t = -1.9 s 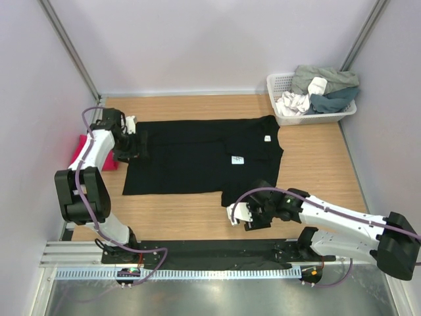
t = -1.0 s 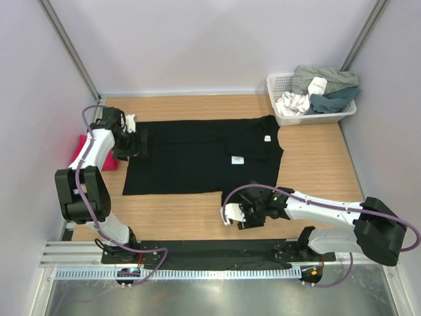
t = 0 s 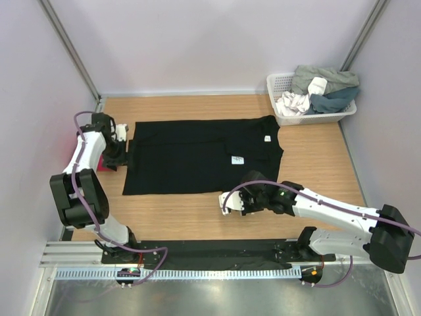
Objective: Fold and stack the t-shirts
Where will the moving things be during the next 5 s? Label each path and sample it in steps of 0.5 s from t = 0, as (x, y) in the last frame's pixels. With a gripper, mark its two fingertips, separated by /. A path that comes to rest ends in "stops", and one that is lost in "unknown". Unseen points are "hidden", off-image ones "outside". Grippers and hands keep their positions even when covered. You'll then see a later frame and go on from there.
black t-shirt: (207, 157) (207, 157) (207, 157) (207, 157) (205, 150) (205, 147) (205, 143) (206, 142) stops
robot's left gripper: (118, 170)/(134, 169) (113, 184)/(125, 183) (122, 195)/(132, 192) (127, 195)/(129, 195) (123, 177)/(123, 177) (125, 152)/(125, 152) (131, 141)/(131, 141) (136, 132)/(136, 132) (132, 136)/(139, 135) (134, 130)/(149, 129) (146, 145)/(160, 145)
robot's right gripper: (245, 202)/(245, 201) (247, 195)/(247, 195) (248, 194)/(248, 194) (248, 193)/(248, 193) (251, 175)/(252, 174) (258, 154)/(258, 153) (256, 131)/(256, 131) (260, 115)/(260, 115) (256, 120)/(261, 114) (246, 116)/(258, 109) (235, 135)/(246, 131)

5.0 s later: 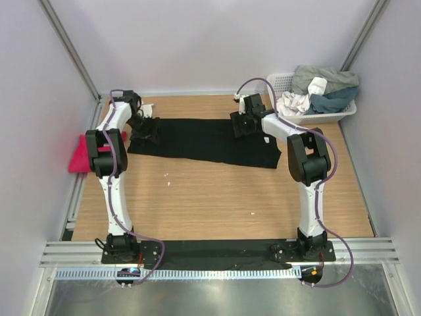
black t-shirt: (207, 140) (205, 142) (201, 142) (201, 142) (200, 144) (200, 149) (203, 154) (205, 160) (205, 161) (208, 162) (212, 161)
robot's left gripper: (146, 145)/(160, 145) (146, 162)/(164, 165) (151, 169)/(170, 176) (153, 150)/(170, 160) (154, 158)/(170, 169) (173, 169)/(186, 186) (199, 175)/(209, 194) (202, 170)/(212, 190) (191, 181)/(201, 201) (200, 189)/(209, 209) (213, 187)/(221, 207)
robot's right gripper: (234, 135)/(246, 131) (228, 129)/(239, 126) (223, 115)/(235, 112) (234, 117)/(247, 116) (231, 128)/(244, 129) (221, 121)/(234, 121) (211, 118)/(223, 118) (219, 116)/(232, 115) (225, 123)/(238, 122) (222, 125)/(234, 124) (220, 122)/(232, 121)

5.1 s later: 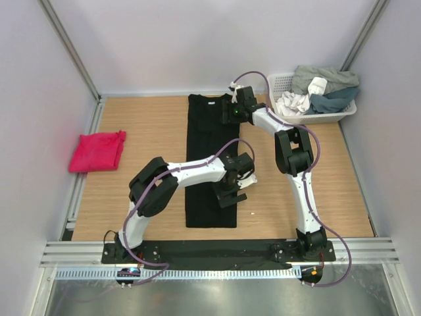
black t-shirt: (212, 161) (213, 161) (213, 161) (213, 161) (213, 161) (213, 161) (214, 154) (214, 136) (215, 132) stops
robot's left gripper: (214, 186)/(222, 206) (212, 156)/(226, 176) (169, 184)/(188, 181) (178, 213)/(193, 204) (182, 221)/(193, 215) (185, 222)/(189, 219) (191, 210)/(191, 210) (196, 164)/(196, 164) (192, 137)/(192, 137) (195, 133)/(196, 133) (184, 143)/(196, 136)
robot's right gripper: (221, 122)/(233, 121) (239, 122)/(254, 121) (242, 185)/(255, 192) (238, 207)/(250, 214) (232, 212)/(242, 219) (233, 216)/(239, 219) (238, 210)/(238, 210) (235, 161)/(235, 161) (238, 136)/(238, 136) (235, 130)/(235, 130) (252, 126)/(259, 133)

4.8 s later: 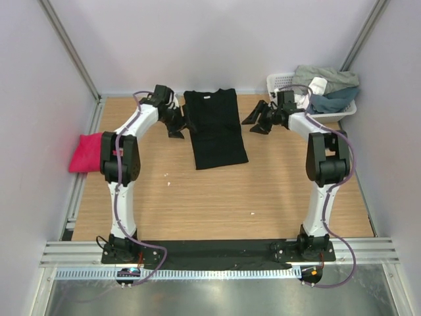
robot's left gripper: (185, 137)/(197, 131) (187, 168)/(198, 160) (197, 167)/(207, 160) (202, 166)/(202, 166) (201, 159)/(201, 159) (200, 165)/(201, 165) (197, 165)/(197, 165) (194, 129)/(194, 129) (196, 118)/(196, 118) (185, 106)/(198, 99) (177, 131)/(189, 122)
robot's right gripper: (243, 123)/(251, 130) (248, 150)/(255, 157) (245, 153)/(251, 160) (244, 157)/(246, 158) (248, 157)/(248, 157) (252, 162)/(252, 162) (249, 159)/(250, 159) (240, 117)/(240, 117) (234, 109)/(234, 109) (229, 103)/(236, 108) (227, 111)/(234, 115)

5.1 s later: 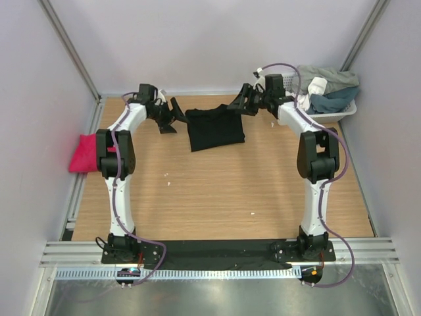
black t-shirt: (215, 128) (215, 128) (215, 128) (217, 127) (212, 134) (173, 143) (140, 138) (121, 138) (111, 138) (105, 140) (101, 146)
robot's left gripper: (178, 131)/(189, 122) (181, 135)/(192, 125) (189, 126)/(199, 118) (199, 125)/(202, 122) (197, 127)/(197, 127) (161, 135)/(161, 135) (130, 120)/(131, 120) (110, 122)/(110, 122) (100, 124)/(100, 124) (91, 122)/(91, 122) (89, 137)/(89, 137)
robot's right gripper: (228, 108)/(236, 112) (227, 113)/(234, 118) (221, 113)/(228, 118) (221, 115)/(228, 120) (223, 116)/(230, 120) (237, 102)/(245, 106) (237, 110)/(245, 113) (237, 109)/(244, 112) (237, 112)/(244, 115) (236, 113)/(244, 116) (236, 116)/(244, 119)

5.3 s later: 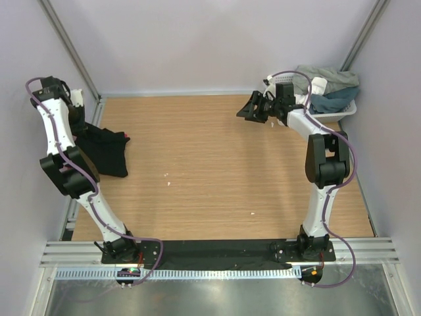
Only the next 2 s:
robot's left gripper: (85, 137)/(85, 137) (81, 133)/(81, 133) (72, 130)/(88, 131) (112, 102)/(135, 108) (177, 126)/(196, 130)
robot's right gripper: (237, 115)/(245, 119) (236, 116)/(244, 119) (233, 117)/(241, 120) (234, 119)/(243, 121) (262, 125)/(283, 124)

